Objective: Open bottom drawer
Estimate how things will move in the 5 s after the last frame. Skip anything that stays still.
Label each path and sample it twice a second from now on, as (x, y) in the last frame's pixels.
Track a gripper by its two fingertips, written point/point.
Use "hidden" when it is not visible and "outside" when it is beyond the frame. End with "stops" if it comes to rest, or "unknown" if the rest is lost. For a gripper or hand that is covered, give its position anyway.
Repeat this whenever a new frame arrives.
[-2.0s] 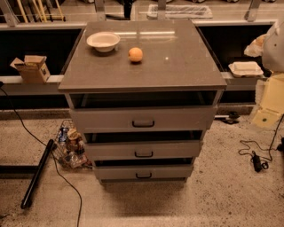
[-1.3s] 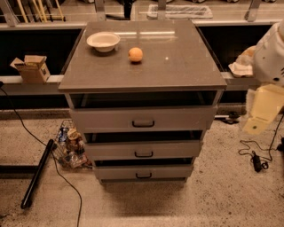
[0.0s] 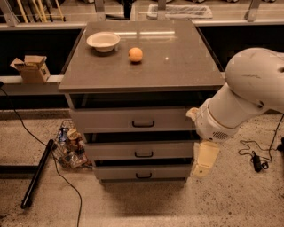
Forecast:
robot gripper with yellow fingers: (197, 176)/(187, 114) (188, 186)/(179, 128) (179, 197)/(171, 141) (171, 205)/(164, 153) (164, 209)/(157, 162) (162, 213)/(153, 168) (161, 215)/(152, 171) (161, 208)/(152, 168) (160, 202)/(152, 165) (160, 197)/(154, 162) (160, 193)/(155, 160)

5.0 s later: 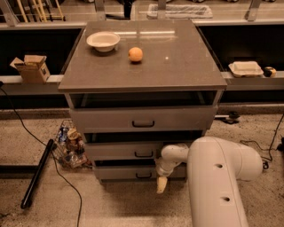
gray drawer with black handle: (143, 170) (143, 170) (143, 170) (143, 170) (143, 170) (143, 172) stops
robot gripper with yellow fingers: (160, 193)/(155, 160) (161, 193)/(157, 160) (165, 192)/(161, 160) (167, 192)/(164, 161) (167, 188)/(166, 164) (167, 183)/(166, 172) (168, 184)/(166, 179) (168, 184)/(166, 179) (168, 184)/(166, 179) (168, 185)/(167, 175) (168, 192)/(167, 169)

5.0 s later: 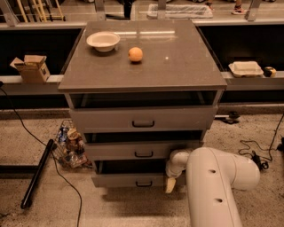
gray drawer with black handle: (143, 174) (143, 174) (143, 175) (143, 177) (143, 181) (143, 184) stops
robot gripper with yellow fingers: (168, 192)/(167, 169) (168, 197)/(167, 170) (169, 203)/(168, 176) (170, 198)/(169, 181) (171, 196)/(170, 190) (172, 201)/(171, 195) (172, 200)/(171, 194) (172, 204)/(172, 195) (171, 208)/(172, 194) (171, 212)/(173, 192) (169, 217)/(173, 189)

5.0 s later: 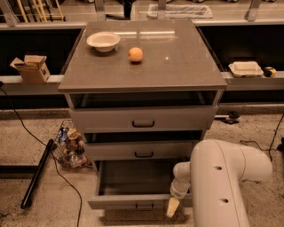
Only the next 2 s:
gray drawer with black handle: (143, 186) (143, 186) (143, 187) (143, 189) (143, 192)
robot gripper with yellow fingers: (169, 217)/(173, 189) (170, 218)/(174, 194) (172, 215)/(174, 198) (172, 218)/(175, 202) (171, 225)/(176, 201)

